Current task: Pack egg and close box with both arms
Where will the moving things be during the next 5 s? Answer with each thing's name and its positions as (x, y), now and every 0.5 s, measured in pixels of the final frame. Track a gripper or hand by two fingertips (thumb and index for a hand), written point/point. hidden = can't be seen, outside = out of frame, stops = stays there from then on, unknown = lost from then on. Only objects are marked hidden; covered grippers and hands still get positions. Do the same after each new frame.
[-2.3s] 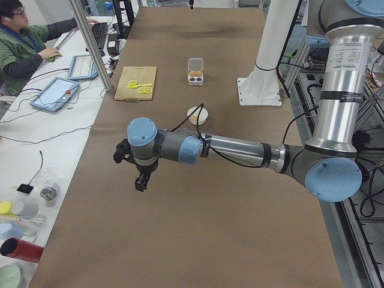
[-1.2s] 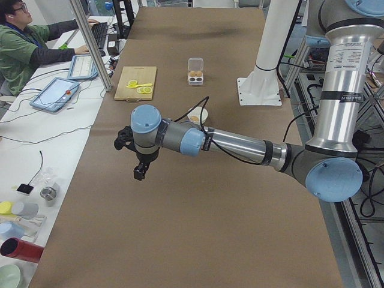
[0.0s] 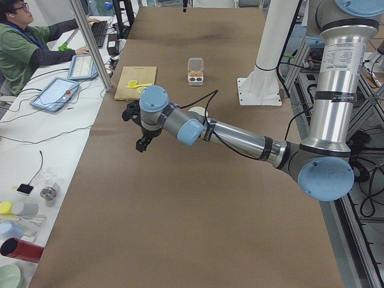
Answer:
hand on the right: (94, 23)/(100, 21) (95, 24)/(101, 23) (96, 26)/(102, 25) (97, 27)/(103, 26) (97, 27)/(103, 26) (97, 27)/(103, 26) (97, 27)/(103, 26) (94, 28)/(100, 28) (87, 32)/(92, 32) (79, 35)/(84, 37) (79, 36)/(83, 38)
robot's left gripper: (144, 149)/(157, 134) (157, 126)/(167, 112) (174, 115)/(181, 102) (188, 115)/(194, 103) (192, 116)/(197, 105) (192, 119)/(197, 109) (194, 120)/(199, 110) (194, 121)/(198, 112) stops
robot's right gripper: (185, 13)/(185, 8) (183, 20)/(183, 15) (182, 26)/(183, 20) (183, 28)/(184, 23) (183, 30)/(184, 24) stops

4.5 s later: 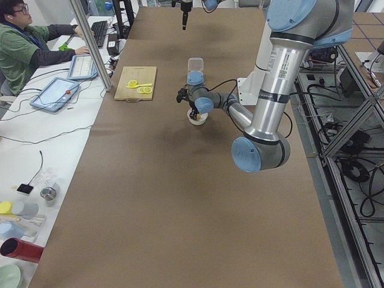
brown egg: (197, 116) (197, 115) (195, 105) (190, 91) (188, 81) (190, 78) (192, 75) (192, 77) stops
hand on the left: (85, 47)/(90, 50) (85, 47)/(90, 50) (80, 46)/(85, 50) (71, 46)/(76, 49) (64, 47)/(69, 50) (62, 49)/(66, 52) (59, 51)/(63, 54) stops
hand on the right: (79, 35)/(83, 37) (79, 36)/(83, 38) (78, 36)/(82, 38) (76, 35)/(81, 37) (68, 31)/(70, 31) (48, 22)/(47, 18) (29, 14)/(23, 6) stops
robot's left gripper: (195, 120)/(198, 114) (195, 118)/(198, 113) (195, 111)/(197, 106) (192, 97)/(196, 91) (186, 80)/(190, 75) (189, 72)/(194, 68) (194, 71)/(200, 68) (195, 76)/(200, 73) (196, 78)/(201, 75) (197, 76)/(203, 74) (197, 75)/(203, 72)

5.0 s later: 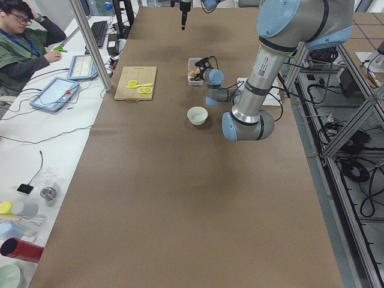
robot's left gripper: (197, 75)/(203, 72) (196, 76)/(204, 71) (193, 74)/(202, 69) (187, 71)/(197, 63) (176, 72)/(185, 62) (163, 86)/(170, 73) (149, 100)/(156, 85) (134, 121)/(143, 106) (120, 146)/(133, 131) (114, 162)/(129, 146) (127, 183)/(139, 164)
robot's right gripper: (183, 32)/(184, 26) (183, 32)/(184, 26) (182, 32)/(184, 26) (183, 32)/(184, 26) (184, 34)/(185, 29) (189, 44)/(189, 41) (194, 51)/(194, 51) (196, 57)/(196, 57) (197, 62)/(197, 62) (197, 68)/(197, 68) (195, 69)/(195, 69)

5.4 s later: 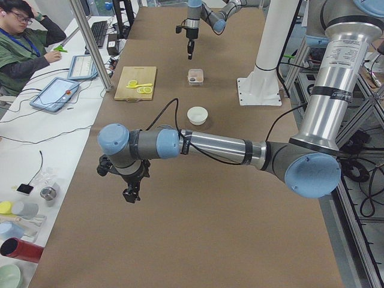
hand on the right: (29, 14)/(24, 7) (29, 14)/(24, 7) (29, 14)/(24, 7) (29, 14)/(24, 7) (29, 14)/(24, 7) (29, 14)/(24, 7) (29, 14)/(24, 7) (29, 14)/(24, 7) (29, 14)/(24, 7) (27, 14)/(22, 7) (22, 12)/(16, 7)
robot's left gripper: (138, 199)/(147, 178) (158, 202)/(163, 180) (166, 202)/(170, 179) (165, 201)/(169, 179) (166, 201)/(170, 179) (166, 202)/(171, 180) (165, 201)/(169, 178) (161, 198)/(167, 176) stops
robot's right gripper: (188, 63)/(188, 62) (177, 47)/(179, 43) (169, 29)/(171, 22) (171, 13)/(171, 6) (183, 5)/outside (193, 2)/outside stops

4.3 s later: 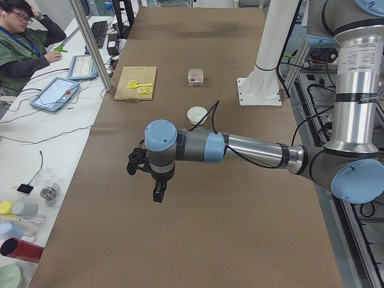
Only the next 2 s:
hand on the right: (29, 14)/(24, 7) (24, 13)/(19, 7) (19, 11)/(13, 7) stops

